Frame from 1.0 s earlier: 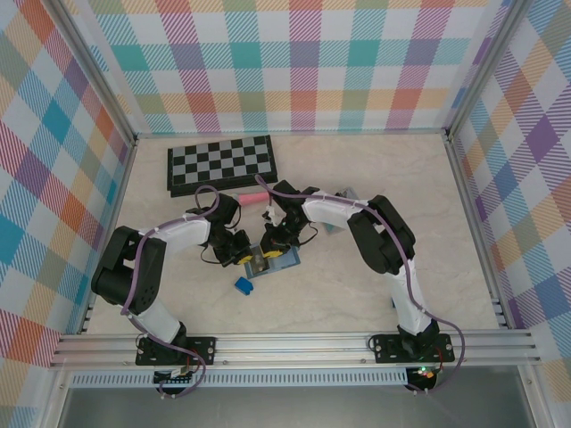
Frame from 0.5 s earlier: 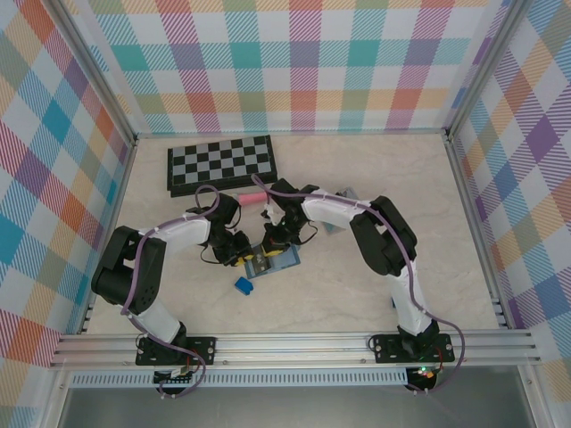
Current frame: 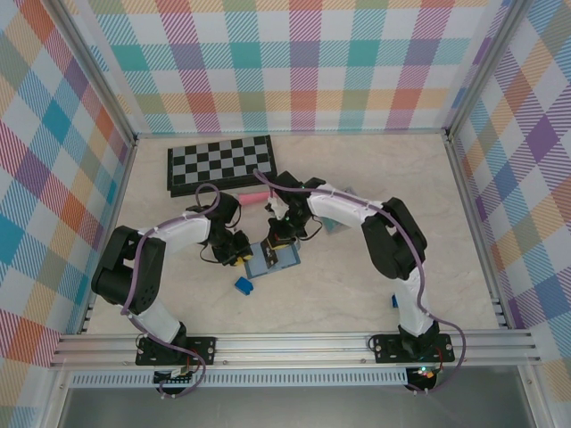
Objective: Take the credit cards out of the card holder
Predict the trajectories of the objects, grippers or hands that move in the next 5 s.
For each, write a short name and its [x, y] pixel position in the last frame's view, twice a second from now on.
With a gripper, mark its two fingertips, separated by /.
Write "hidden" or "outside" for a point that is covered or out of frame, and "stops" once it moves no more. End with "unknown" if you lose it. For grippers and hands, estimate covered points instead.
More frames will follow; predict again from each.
black credit card: [269, 252] [285, 209] [321, 190] [348, 178] [344, 194] [344, 201] [342, 207] [342, 207] hidden hidden hidden
robot's left gripper: [245, 261]/[249, 258] [234, 244]/[248, 236] [207, 244]/[235, 227] [201, 246]/[229, 228] [201, 248]/[229, 230] [202, 249]/[230, 231] [204, 249]/[232, 231] [218, 246]/[238, 233] [237, 252]/[247, 245] [243, 258]/[251, 253] [246, 257]/[253, 252]
robot's right gripper: [273, 247]/[273, 247] [289, 207]/[289, 207] [348, 182]/[348, 182] [352, 176]/[352, 176] [348, 189]/[348, 189] [349, 199]/[349, 199] [344, 197]/[353, 196] [323, 194]/[336, 193] [271, 242]/[283, 241] [273, 252]/[284, 251] [274, 253]/[285, 252]

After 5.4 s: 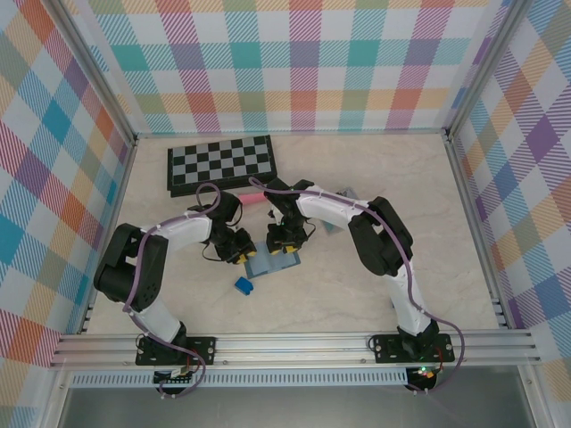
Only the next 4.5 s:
robot's left gripper: [248, 258]/[253, 255] [257, 255]/[257, 255] [256, 240]/[264, 235] [212, 211]/[241, 197] [170, 212]/[204, 203] [165, 220]/[198, 214] [176, 216]/[207, 215] [187, 215]/[216, 215] [183, 212]/[213, 211] [183, 212]/[213, 211]
robot's right gripper: [274, 253]/[285, 252] [276, 254]/[283, 253] [274, 245]/[284, 245] [303, 192]/[334, 193] [390, 185]/[424, 194] [385, 210]/[417, 214] [377, 204]/[408, 204] stops

